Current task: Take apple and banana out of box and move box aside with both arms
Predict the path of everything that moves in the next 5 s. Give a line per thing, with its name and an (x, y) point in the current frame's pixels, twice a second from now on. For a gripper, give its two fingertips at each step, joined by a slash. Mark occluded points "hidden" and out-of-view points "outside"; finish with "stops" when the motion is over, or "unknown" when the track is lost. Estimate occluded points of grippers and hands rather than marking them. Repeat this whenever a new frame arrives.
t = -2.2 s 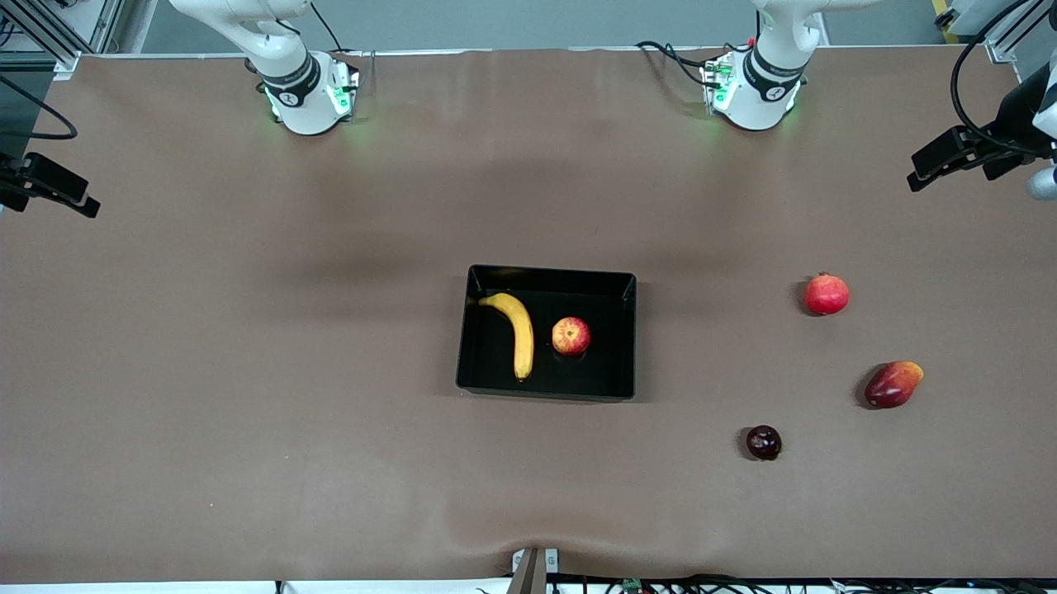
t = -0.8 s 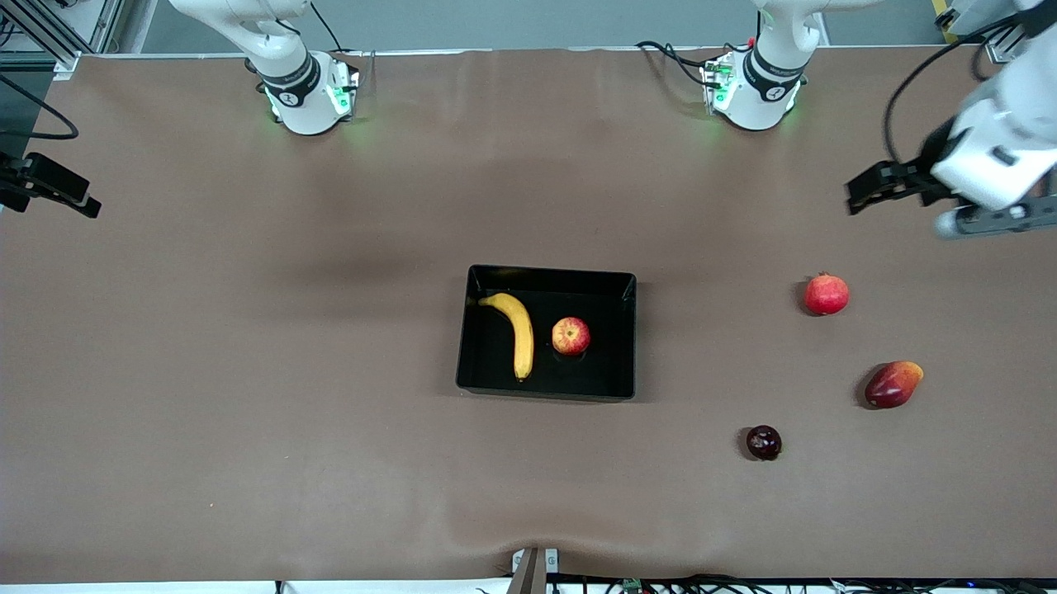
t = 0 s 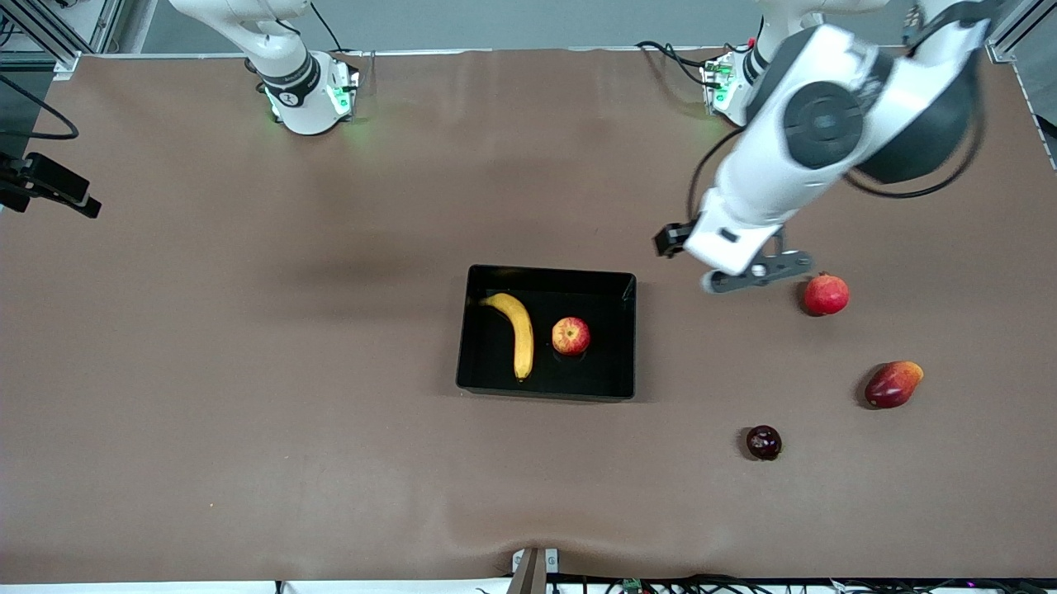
red-yellow apple: (570, 337) (570, 337) (570, 337) (570, 337) (570, 337) hidden hidden (586, 340) (658, 348) hidden (793, 333)
robot's left gripper: (670, 252)/(726, 239) (611, 266)/(662, 249) (570, 305)/(618, 290) (559, 329)/(604, 315) (551, 341)/(593, 327) (551, 342)/(592, 328) (553, 344)/(585, 333) (559, 345)/(596, 332) (640, 351)/(683, 338) (712, 332)/(754, 324) (760, 330)/(799, 321)

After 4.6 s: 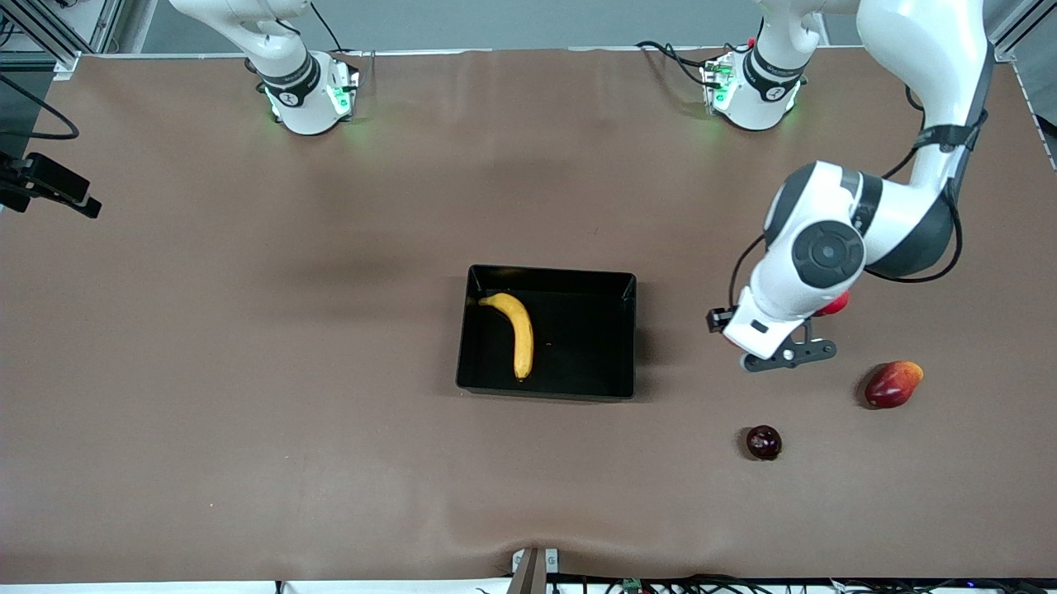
red-yellow apple: hidden (793, 333) (828, 340) (838, 350) (841, 359) stops
robot's left gripper: (723, 328)/(764, 320) (767, 333)/(805, 324) (807, 339)/(844, 333) (824, 347)/(860, 345) (817, 359)/(852, 358) (815, 362)/(855, 361) (813, 348)/(862, 347) (747, 323)/(800, 323) (623, 310)/(675, 314) (551, 327)/(600, 325) (520, 334)/(565, 331)

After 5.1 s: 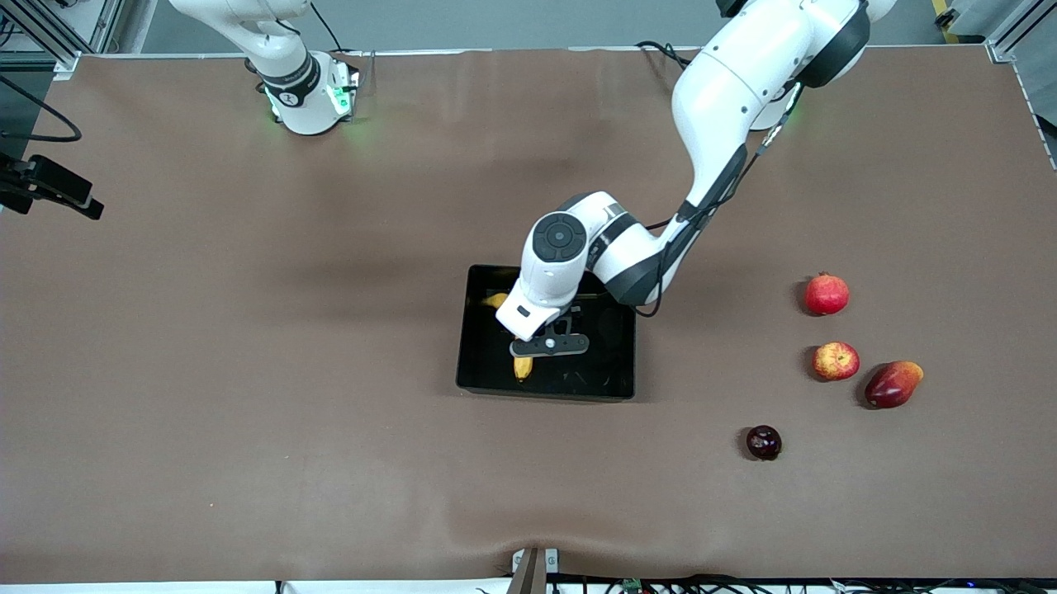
yellow banana: (517, 332) (516, 332) (516, 332) (515, 332) (522, 333) (533, 337) (601, 347) (697, 340) (763, 354) (811, 378) (809, 395)
robot's left gripper: (513, 333)/(558, 330) (501, 335)/(544, 332) (507, 339)/(541, 337) (511, 338)/(529, 338) (522, 341)/(540, 340) (524, 341)/(544, 339) (588, 360)/(611, 357) (693, 349)/(715, 349) (757, 359)/(779, 357) (807, 389)/(828, 389) (804, 405)/(823, 405)
robot's right gripper: (31, 208)/(97, 213) (36, 210)/(102, 215) (43, 215)/(110, 220) (82, 236)/(142, 236) (106, 248)/(165, 248) (117, 253)/(177, 253) (152, 266)/(210, 269) (209, 287)/(265, 292) (298, 323)/(352, 324) (336, 326)/(387, 326) (413, 343)/(460, 337)

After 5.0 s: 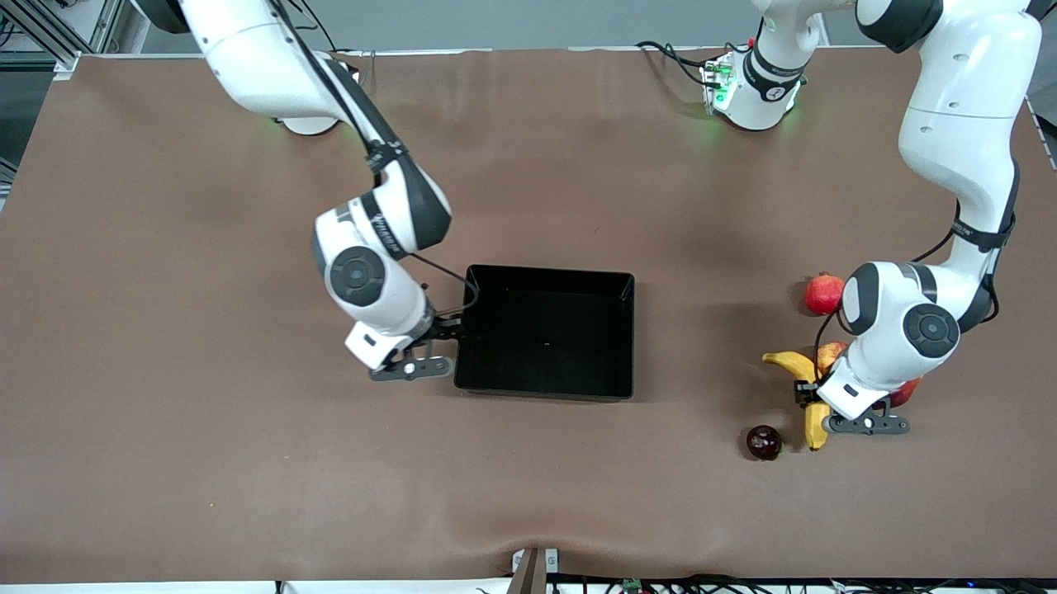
yellow banana: (809, 394) (806, 409) (804, 414) stops
black box: (545, 333) (545, 333) (547, 331) (539, 328) (461, 337) (363, 352) (313, 357) (263, 361) (230, 365) stops
robot's left gripper: (804, 405)/(823, 405) (802, 419)/(820, 419) (799, 435)/(832, 436) (830, 414)/(883, 415) (892, 342)/(956, 339) (934, 258)/(1008, 251) (947, 210)/(1025, 202) (938, 197)/(1016, 190) (931, 191)/(1008, 186) stops
robot's right gripper: (412, 343)/(459, 337) (440, 344)/(484, 337) (456, 340)/(482, 336) (464, 341)/(466, 341) (382, 356)/(384, 356) (260, 348)/(262, 348) (175, 338)/(177, 338) (164, 357)/(166, 357) (154, 365)/(171, 367) (112, 381)/(154, 382) (116, 369)/(166, 362)

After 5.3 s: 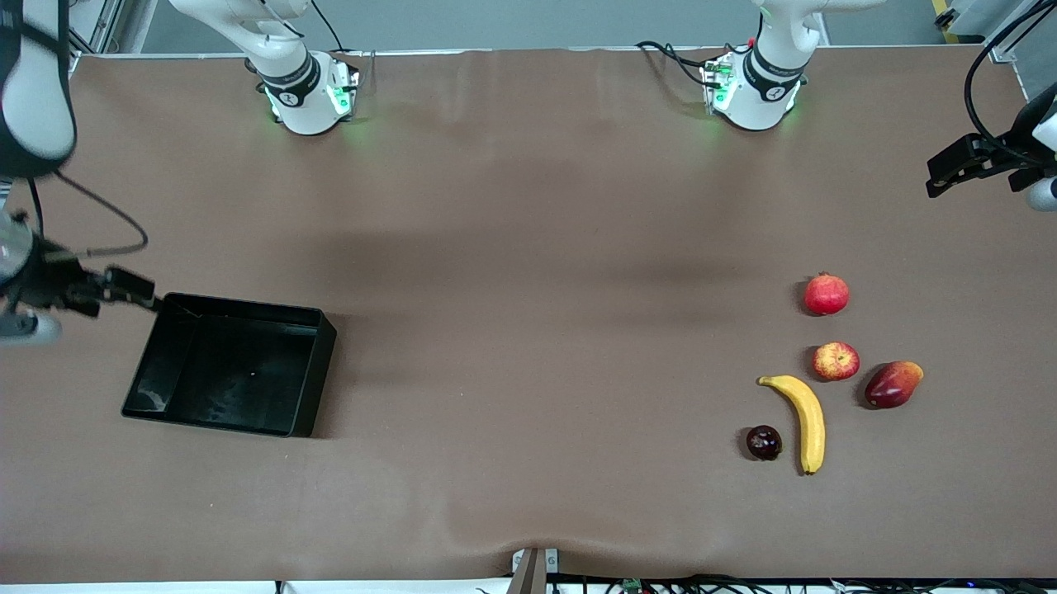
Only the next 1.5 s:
robot's right gripper: (98, 310)/(157, 305) (78, 231)/(140, 232) (65, 215)/(130, 216) (63, 214)/(129, 215)

